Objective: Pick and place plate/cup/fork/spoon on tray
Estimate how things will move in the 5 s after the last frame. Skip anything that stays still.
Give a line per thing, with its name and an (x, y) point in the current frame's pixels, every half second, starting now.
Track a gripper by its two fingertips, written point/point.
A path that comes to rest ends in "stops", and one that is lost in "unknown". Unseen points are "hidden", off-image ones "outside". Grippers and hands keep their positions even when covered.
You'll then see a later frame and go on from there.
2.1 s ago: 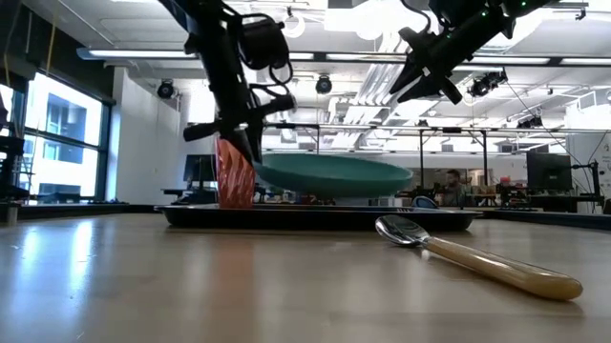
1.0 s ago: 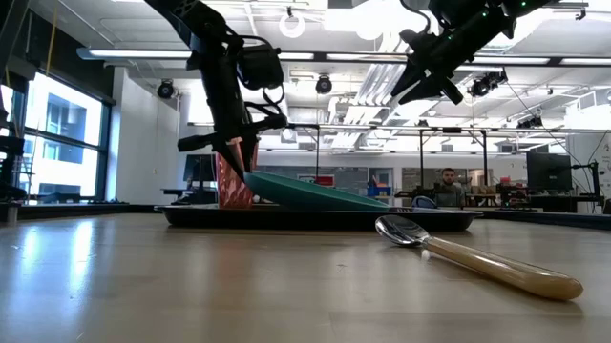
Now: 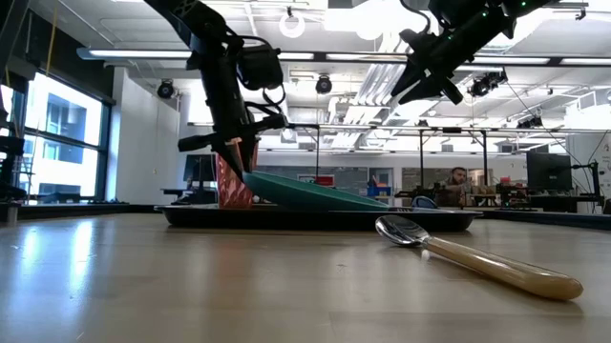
teal plate: (317, 191) (316, 196) (315, 201) (314, 205) stops
robot's left gripper: (245, 181)/(247, 181) (245, 181)/(247, 180) (239, 188)/(248, 187) (248, 180)/(256, 178) (259, 101)/(265, 97) (240, 26)/(243, 19) (236, 19)/(239, 12) (229, 27)/(232, 19) (223, 33)/(226, 26) stops
robot's right gripper: (392, 96)/(398, 103) (392, 96)/(398, 103) (392, 96)/(398, 103) (388, 90)/(394, 98) (379, 31)/(383, 44) outside outside outside (382, 40)/(399, 53) (410, 86)/(434, 98) (405, 137)/(431, 147)

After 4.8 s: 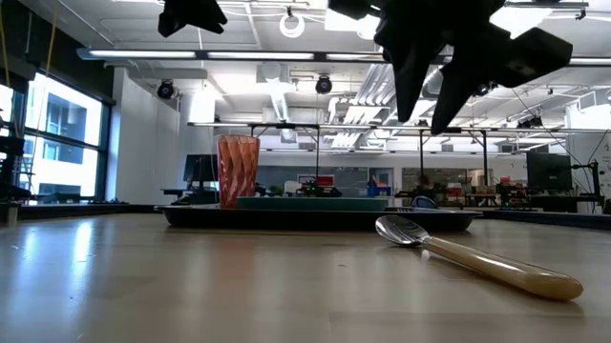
spoon with wooden handle: (479, 259) (479, 259) (479, 259) (482, 259) (475, 241) (443, 204) (402, 134) (391, 75) (402, 79) (399, 136) (398, 170)
robot's left gripper: (223, 33)/(225, 27) (223, 33)/(225, 27) (223, 33)/(225, 27) (222, 34)/(225, 27) (218, 38)/(221, 31) (213, 42)/(215, 36) stops
robot's right gripper: (409, 120)/(434, 130) (409, 177)/(436, 185) (409, 231)/(436, 237) (417, 253)/(439, 256) (430, 252)/(432, 252) (400, 201)/(401, 201) (369, 130)/(369, 130) (381, 76)/(382, 76) (398, 80)/(398, 80) (391, 137)/(392, 137) (393, 170)/(394, 170)

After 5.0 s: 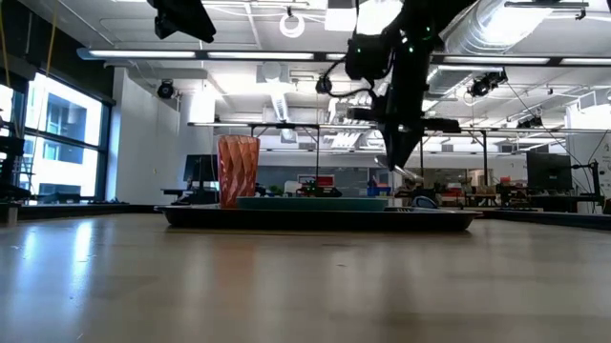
spoon with wooden handle: (398, 170) (400, 192) (402, 207) (404, 212) stops
robot's left gripper: (213, 42)/(214, 37) (215, 41)/(217, 35) (215, 42)/(217, 37) (215, 42)/(217, 37) (215, 42)/(217, 37) (215, 42)/(217, 37) (215, 42)/(217, 37) (215, 42)/(217, 37) (215, 42)/(217, 37) (203, 31)/(203, 24) (171, 23)/(169, 15)
robot's right gripper: (393, 170)/(394, 170) (394, 190)/(395, 190) (394, 212)/(395, 212) (396, 218)/(396, 218) (393, 217)/(400, 218) (393, 217)/(400, 218) (396, 217)/(403, 217) (395, 216)/(402, 217) (396, 198)/(403, 198) (363, 141)/(370, 142) (312, 38)/(318, 42)

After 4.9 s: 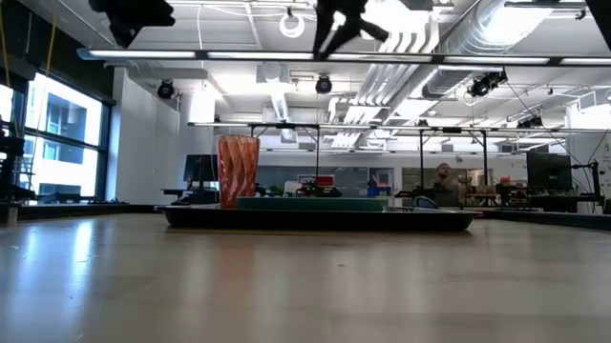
robot's left gripper: (177, 24)/(176, 16) (154, 35)/(151, 27) (157, 72)/(153, 65) (158, 95)/(155, 88) stops
robot's right gripper: (317, 58)/(323, 61) outside outside outside outside (455, 9)/(455, 16) (476, 35)/(473, 44) (492, 42)/(487, 50) (490, 78)/(485, 85) stops

